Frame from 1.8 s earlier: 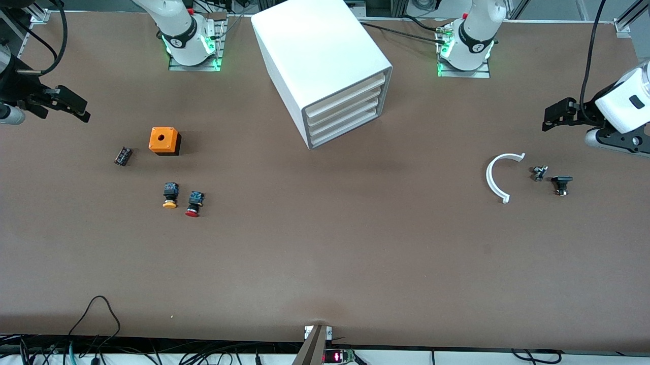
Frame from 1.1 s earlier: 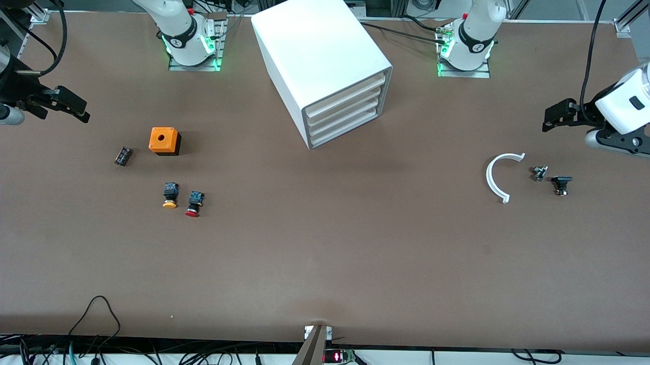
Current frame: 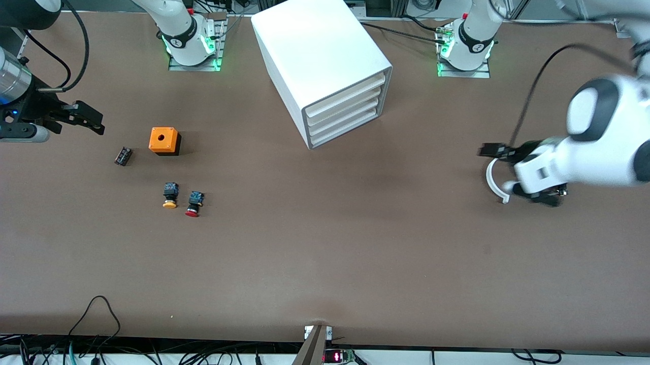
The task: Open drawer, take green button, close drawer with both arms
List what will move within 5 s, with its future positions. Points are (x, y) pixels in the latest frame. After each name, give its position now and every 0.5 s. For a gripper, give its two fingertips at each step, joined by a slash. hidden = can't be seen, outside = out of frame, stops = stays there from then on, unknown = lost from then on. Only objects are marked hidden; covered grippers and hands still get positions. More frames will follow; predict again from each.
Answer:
white bottom drawer: (326, 95) (326, 95) (326, 95) (326, 95) (326, 96) (349, 127) (360, 142) stops
robot's left gripper: (481, 152)/(509, 161) (393, 144)/(407, 153) (366, 120)/(374, 131) (355, 104)/(362, 113) (355, 107)/(357, 110) (384, 150)/(385, 152) (393, 169)/(400, 176) (457, 175)/(481, 198) (526, 114)/(563, 132) (522, 118)/(561, 128) (523, 121)/(561, 130)
robot's right gripper: (62, 130)/(101, 131) (89, 154)/(128, 152) (113, 175)/(149, 170) (141, 188)/(175, 177) (190, 192)/(222, 175) (238, 192)/(266, 170) (280, 181)/(304, 156) (330, 159)/(338, 129) (352, 160)/(350, 134) (350, 166)/(346, 142) (356, 171)/(352, 147)

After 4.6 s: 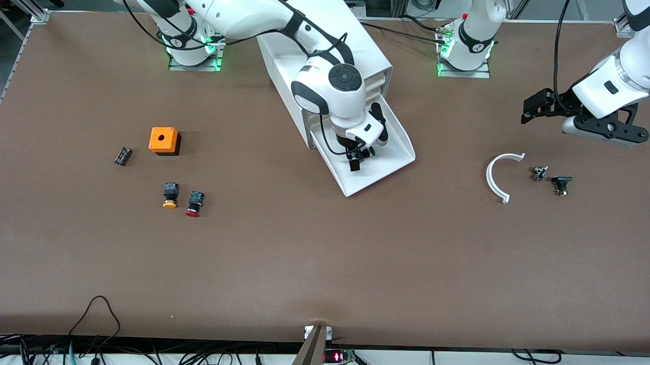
green push button: (362, 155) (362, 155) (363, 156) (366, 157) (359, 165) (324, 187) (261, 208) (230, 204) (230, 198) stops
robot's left gripper: (523, 121)/(561, 130) (523, 121)/(561, 130) (524, 121)/(561, 130) (524, 121)/(561, 130) (524, 121)/(562, 130) (525, 121)/(563, 130) (525, 121)/(563, 130) (528, 122)/(566, 131) (499, 129)/(532, 139) (441, 177)/(470, 184) (386, 200)/(412, 196)
robot's right gripper: (353, 169)/(348, 145) (356, 171)/(352, 147) (358, 169)/(354, 152) (360, 167)/(357, 157) (359, 167)/(358, 156) (312, 198)/(317, 186) (241, 210)/(253, 202) (214, 197)/(227, 195) (212, 193)/(233, 191) (189, 179)/(221, 180) (145, 164)/(182, 168)

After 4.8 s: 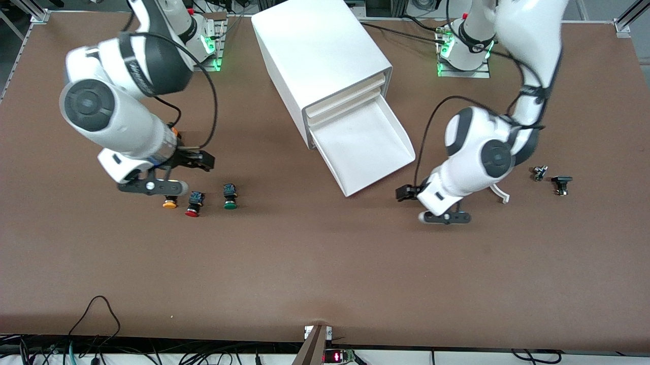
white bottom drawer: (361, 143) (360, 143) (358, 138) (346, 116) (338, 103) (328, 97) stops
robot's left gripper: (400, 198)/(428, 199) (380, 195)/(403, 185) (372, 178)/(395, 167) (367, 151)/(390, 141) (358, 138)/(382, 129) (348, 125)/(372, 116) (346, 121)/(370, 112) (386, 172)/(404, 157) (465, 168)/(489, 161) (525, 115)/(567, 112) (517, 118)/(560, 116)
robot's right gripper: (172, 166)/(207, 169) (112, 158)/(151, 164) (49, 138)/(92, 144) (26, 126)/(66, 130) (30, 118)/(70, 121) (33, 119)/(74, 121) (43, 117)/(84, 118) (43, 116)/(83, 117) (43, 116)/(83, 117) (44, 114)/(83, 116) (39, 122)/(79, 121)

